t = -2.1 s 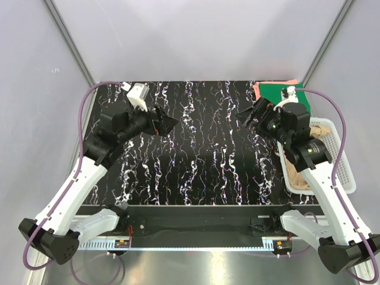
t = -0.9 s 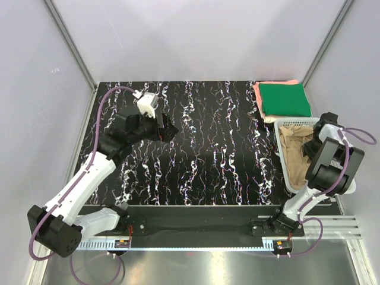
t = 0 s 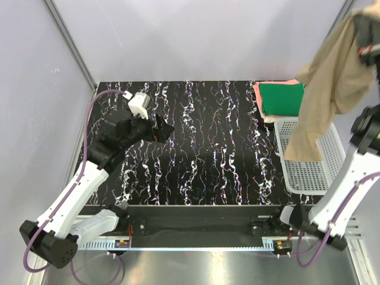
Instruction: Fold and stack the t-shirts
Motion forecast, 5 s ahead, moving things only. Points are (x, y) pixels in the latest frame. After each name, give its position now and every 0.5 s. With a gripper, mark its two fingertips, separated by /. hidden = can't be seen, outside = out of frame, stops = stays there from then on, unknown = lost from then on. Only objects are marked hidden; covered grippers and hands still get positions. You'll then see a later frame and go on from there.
tan t-shirt: (332, 83) (279, 89) (219, 136) (195, 144) (195, 144) (195, 144) (195, 144) (195, 144) (195, 143) (193, 141) (188, 139)
robot's left gripper: (155, 123)/(174, 127) (152, 120)/(171, 125) (140, 119)/(160, 119) (139, 125)/(158, 122) (156, 154)/(171, 150) (168, 152)/(182, 150) (168, 139)/(183, 138) (165, 146)/(180, 146) (172, 150)/(172, 150) (170, 119)/(170, 119) (127, 86)/(127, 86)
robot's right gripper: (360, 12)/(360, 12) outside (189, 105)/(189, 105) (203, 107)/(213, 112) (244, 138)/(251, 140) (240, 159)/(247, 162) (243, 170)/(250, 174) (242, 168)/(248, 172) (245, 171)/(247, 172) (253, 140)/(253, 140) (280, 108)/(280, 108)

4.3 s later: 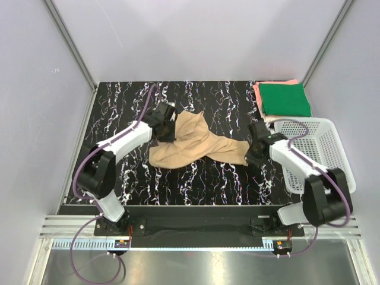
tan t-shirt: (195, 142) (190, 139) (185, 137) (174, 123) (160, 127) (178, 134) (185, 134) (182, 133) (176, 125) stops
robot's left gripper: (173, 141)/(173, 141) (138, 86)/(138, 86) (144, 80)/(144, 80) (126, 67)/(126, 67) (93, 71)/(93, 71) (177, 79)/(177, 79) (169, 106)/(172, 106) (155, 147)/(157, 147) (141, 116)/(145, 116) (151, 127)/(158, 125) (149, 148)/(156, 146)
robot's right gripper: (249, 162)/(249, 162) (275, 110)/(275, 110) (260, 125)/(260, 125) (248, 127)/(248, 127) (248, 133)/(248, 133) (228, 150)/(228, 150) (229, 156)/(229, 156) (212, 177)/(212, 177) (204, 166)/(213, 167) (201, 160)/(209, 160) (190, 159)/(197, 160)

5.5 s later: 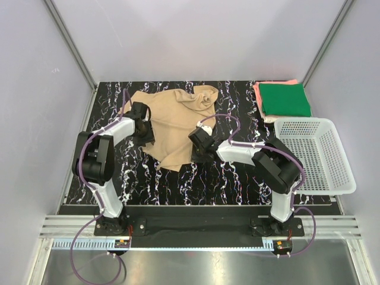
tan t-shirt: (173, 123) (178, 133) (178, 135) (176, 135) (176, 135) (174, 133) (170, 125) (170, 125) (170, 125) (170, 124) (168, 121)
robot's left gripper: (146, 145)/(153, 144) (144, 132)/(151, 131) (144, 116)/(151, 115) (145, 141)/(153, 140) (151, 177)/(157, 173) (143, 163)/(152, 161) (144, 178)/(152, 174) (147, 181)/(153, 176) (149, 180)/(154, 176) (149, 167)/(149, 167) (118, 150)/(118, 150)
robot's right gripper: (193, 160)/(193, 160) (210, 169)/(210, 169) (203, 178)/(203, 178) (195, 175)/(200, 175) (178, 158)/(179, 158) (162, 152)/(162, 152) (156, 144)/(157, 144) (172, 123)/(174, 123) (182, 138)/(184, 139) (203, 131)/(208, 133) (218, 118)/(228, 123)

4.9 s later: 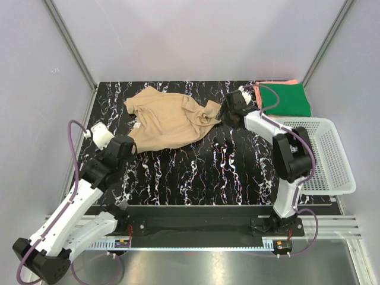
tan t-shirt: (168, 121) (166, 125) (169, 122) (169, 132) (169, 138) (169, 138) (169, 138) (169, 138) (169, 138) (171, 138) (176, 141)
robot's left gripper: (120, 150)/(120, 150) (115, 152)/(115, 152) (103, 141)/(103, 141) (87, 139)/(87, 139) (103, 146)/(103, 146) (110, 147)/(110, 147) stops
robot's right gripper: (218, 119)/(228, 124) (215, 114)/(224, 119) (228, 124)/(228, 124) (237, 112)/(237, 112) (226, 124)/(231, 126) (231, 131)/(234, 134) (225, 131)/(228, 134) (226, 138)/(229, 142) (229, 140)/(229, 140) (237, 137)/(237, 137) (244, 164)/(245, 165)

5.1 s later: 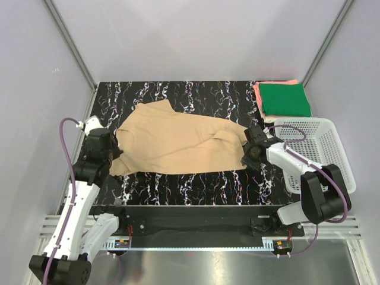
tan t-shirt: (176, 142) (176, 142) (176, 142) (178, 139) (182, 132) (178, 140) (176, 122) (154, 85) (174, 123) (178, 132) (179, 134)
robot's left gripper: (115, 147)/(115, 147) (123, 150)/(123, 150) (123, 150)/(123, 150) (123, 150)/(123, 150) (81, 99)/(81, 99) (68, 108)/(68, 108) (87, 43)/(87, 43) (53, 55)/(53, 55) (106, 147)/(106, 147) (105, 161)/(105, 161) (102, 166)/(102, 166)
robot's right gripper: (244, 165)/(246, 167) (243, 165)/(246, 168) (243, 166)/(245, 169) (246, 165)/(246, 165) (283, 109)/(283, 109) (288, 111)/(288, 111) (247, 52)/(247, 52) (265, 57)/(265, 57) (245, 132)/(245, 132) (241, 161)/(241, 161) (249, 164)/(249, 164)

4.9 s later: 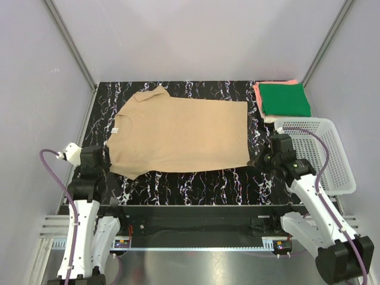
tan t-shirt: (179, 134) (180, 135) (180, 133) (179, 129) (179, 127) stops
robot's left gripper: (100, 165)/(100, 165) (108, 167)/(108, 167) (109, 148)/(109, 148) (111, 134)/(111, 134) (113, 125)/(113, 125) (114, 123)/(114, 123) (115, 120)/(115, 120) (115, 119)/(116, 119) (126, 136)/(132, 133) (136, 141)/(142, 137) (141, 140)/(142, 139)
robot's right gripper: (248, 163)/(248, 163) (247, 169)/(247, 169) (246, 157)/(246, 157) (249, 152)/(249, 152) (249, 148)/(249, 148) (248, 143)/(248, 143) (248, 141)/(248, 141) (246, 134)/(250, 135) (244, 133)/(248, 134) stops

